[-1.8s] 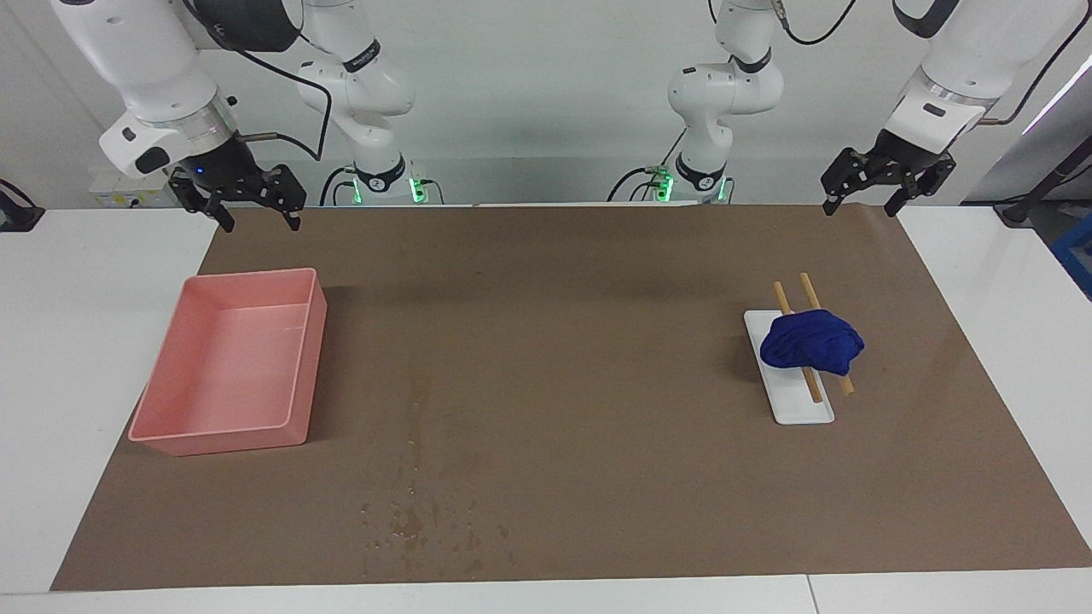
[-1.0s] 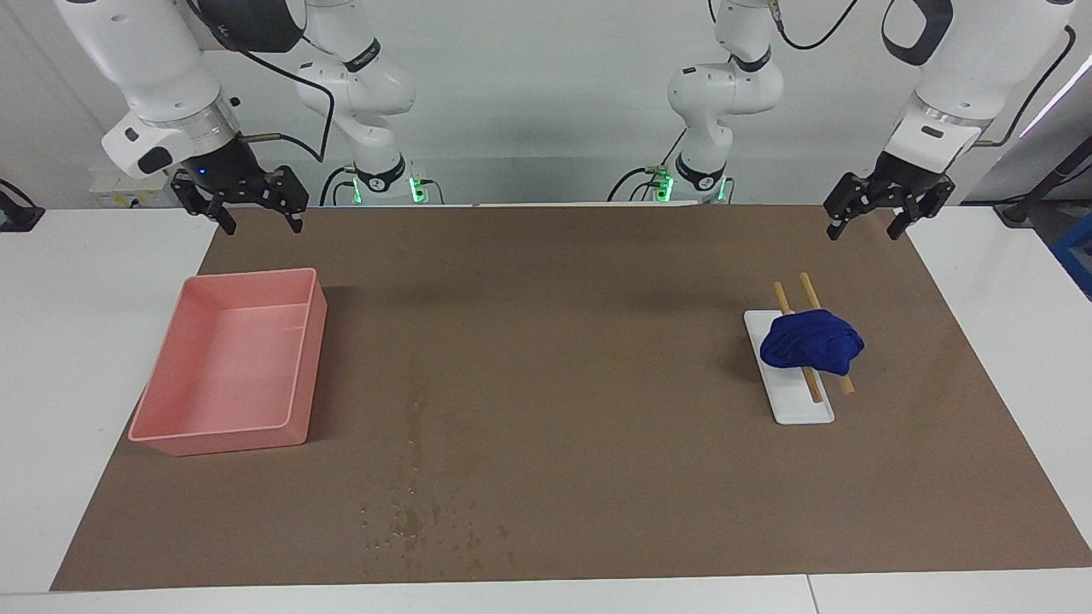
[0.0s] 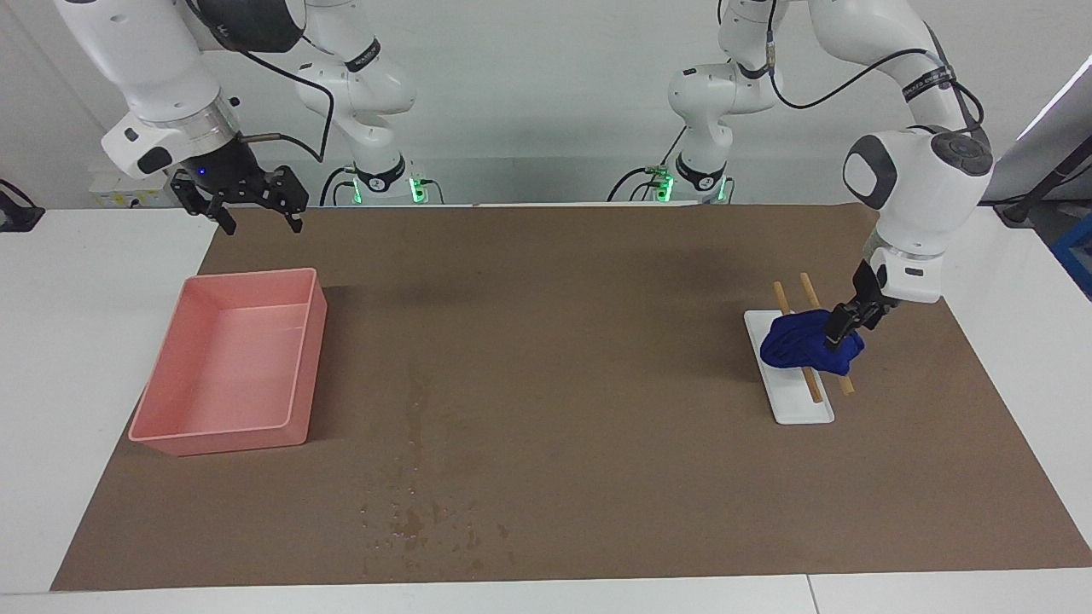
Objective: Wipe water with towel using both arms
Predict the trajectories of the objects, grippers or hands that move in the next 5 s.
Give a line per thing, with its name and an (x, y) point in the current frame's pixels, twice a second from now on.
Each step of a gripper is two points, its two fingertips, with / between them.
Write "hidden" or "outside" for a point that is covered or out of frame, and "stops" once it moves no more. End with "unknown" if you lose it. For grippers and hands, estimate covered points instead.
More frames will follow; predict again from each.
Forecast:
blue towel: (812, 341) (813, 341) (816, 339) (776, 320) (695, 293) (623, 282) (569, 279) (558, 282) (545, 278) stops
robot's left gripper: (832, 346)/(866, 325) (836, 347)/(853, 335) (842, 339)/(848, 335) (816, 314)/(816, 309) (725, 280)/(723, 274) (621, 262)/(619, 256) (577, 257)/(576, 252) (582, 265)/(580, 260) (557, 255)/(556, 250) stops
robot's right gripper: (235, 230)/(296, 228) (256, 232)/(317, 229) (279, 236)/(341, 230) (337, 245)/(387, 245) (410, 242)/(442, 258) (493, 234)/(503, 265) (536, 233)/(542, 266) (523, 247)/(523, 281) (535, 254)/(536, 287) (546, 267)/(548, 289) (547, 276)/(549, 285)

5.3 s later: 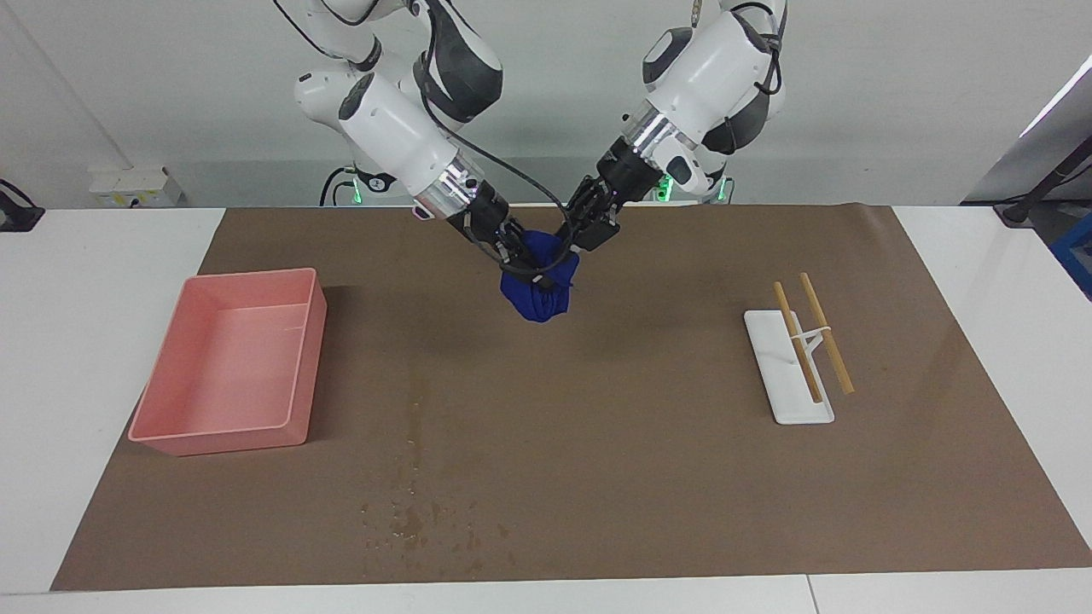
blue towel: (539, 276) (506, 275) (462, 291) (420, 330) (414, 349) (417, 384) (422, 422) (425, 460) (427, 481) (427, 485) (428, 474)
robot's left gripper: (578, 271)/(572, 249) (668, 300)/(673, 277) (749, 286)/(787, 271) (790, 241)/(848, 239) (795, 239)/(853, 240) (802, 232)/(860, 233) stops
robot's right gripper: (548, 276)/(551, 283) (508, 274)/(517, 277) (447, 286)/(460, 284) (410, 325)/(422, 320) (408, 354)/(420, 349) (404, 382)/(416, 377) (408, 422)/(421, 417) (412, 459)/(425, 454) (412, 486)/(426, 480) (414, 486)/(427, 480) (417, 473)/(430, 468)

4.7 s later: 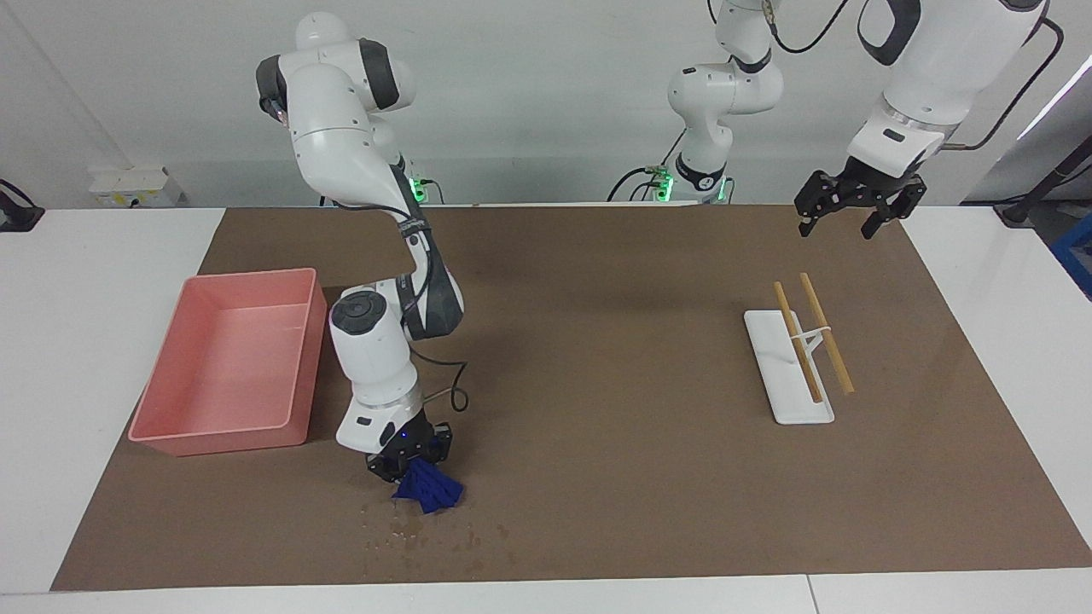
blue towel: (427, 484) (430, 464) (437, 426) (449, 417) (477, 402) (451, 421) (427, 436) (402, 450) (377, 459) (355, 472) (353, 482)
robot's right gripper: (414, 485)/(427, 479) (418, 464)/(431, 459) (427, 423)/(440, 420) (475, 395)/(486, 395) (484, 403)/(493, 401) (443, 427)/(453, 423) (416, 443)/(426, 438) (387, 458)/(397, 451) (368, 465)/(377, 457) (349, 493)/(356, 484) (347, 506)/(353, 498)

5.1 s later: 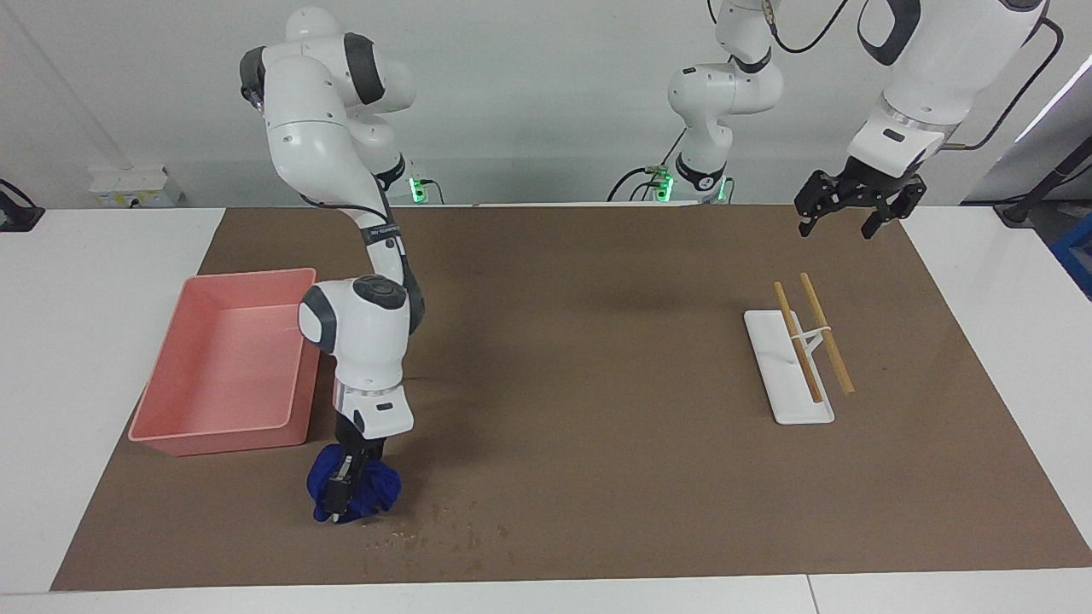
blue towel: (353, 484) (362, 488) (401, 475) (417, 463) (450, 440) (438, 400) (397, 358) (333, 331) (247, 339) (243, 340) (264, 358)
robot's right gripper: (350, 507)/(355, 499) (369, 502)/(376, 495) (407, 480)/(415, 476) (458, 451)/(463, 450) (460, 436)/(465, 435) (441, 398)/(446, 397) (391, 346)/(397, 344) (300, 316)/(306, 313) (215, 331)/(221, 328) (235, 337)/(247, 330) (210, 340)/(261, 314)

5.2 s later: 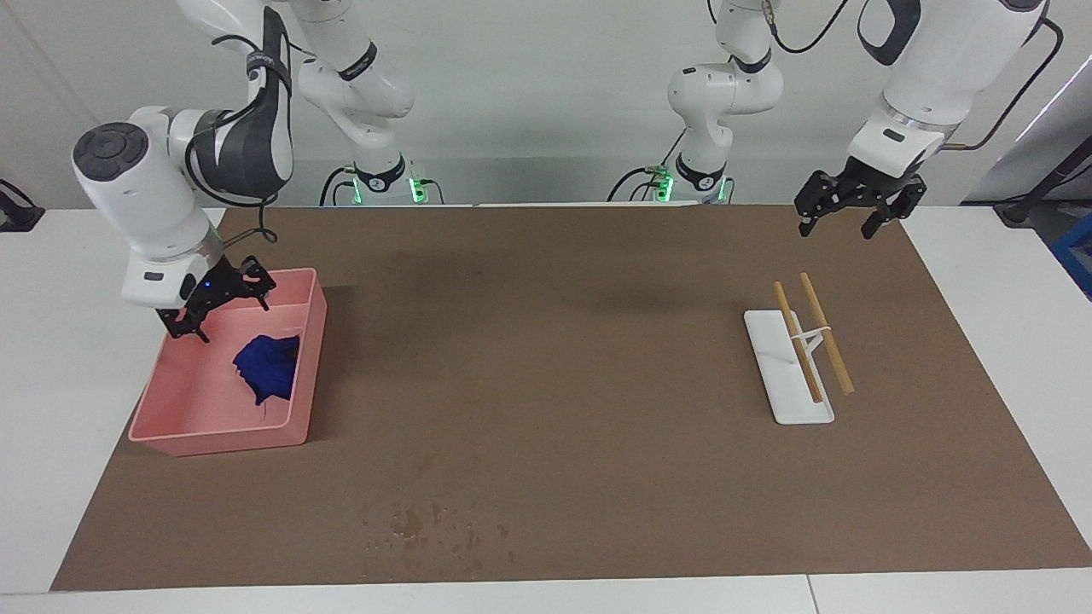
robot's right gripper: (207, 337)/(262, 309) (274, 301)/(331, 275) (325, 256)/(382, 245) (344, 226)/(403, 218) (331, 244)/(390, 238) (332, 250)/(391, 245) (324, 253)/(384, 248) (266, 260)/(326, 262) stops

